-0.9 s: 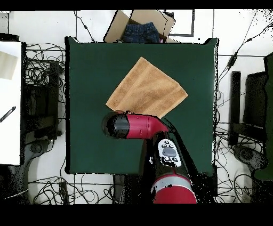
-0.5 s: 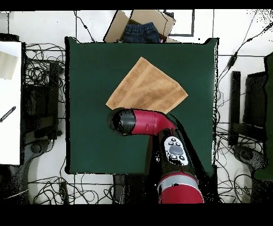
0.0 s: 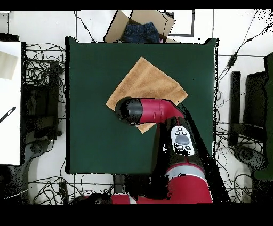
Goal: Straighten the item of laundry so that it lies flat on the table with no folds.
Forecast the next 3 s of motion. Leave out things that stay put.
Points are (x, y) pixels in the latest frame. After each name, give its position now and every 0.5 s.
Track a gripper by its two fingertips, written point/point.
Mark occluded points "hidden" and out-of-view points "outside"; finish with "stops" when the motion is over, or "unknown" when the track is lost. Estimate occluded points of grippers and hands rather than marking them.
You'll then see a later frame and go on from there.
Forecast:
gripper: (132, 108)/(140, 106) (139, 99)/(147, 97) (146, 97)/(154, 95) (145, 99)/(153, 98) (145, 99)/(153, 97) (147, 98)/(155, 96) (148, 95)/(156, 93)

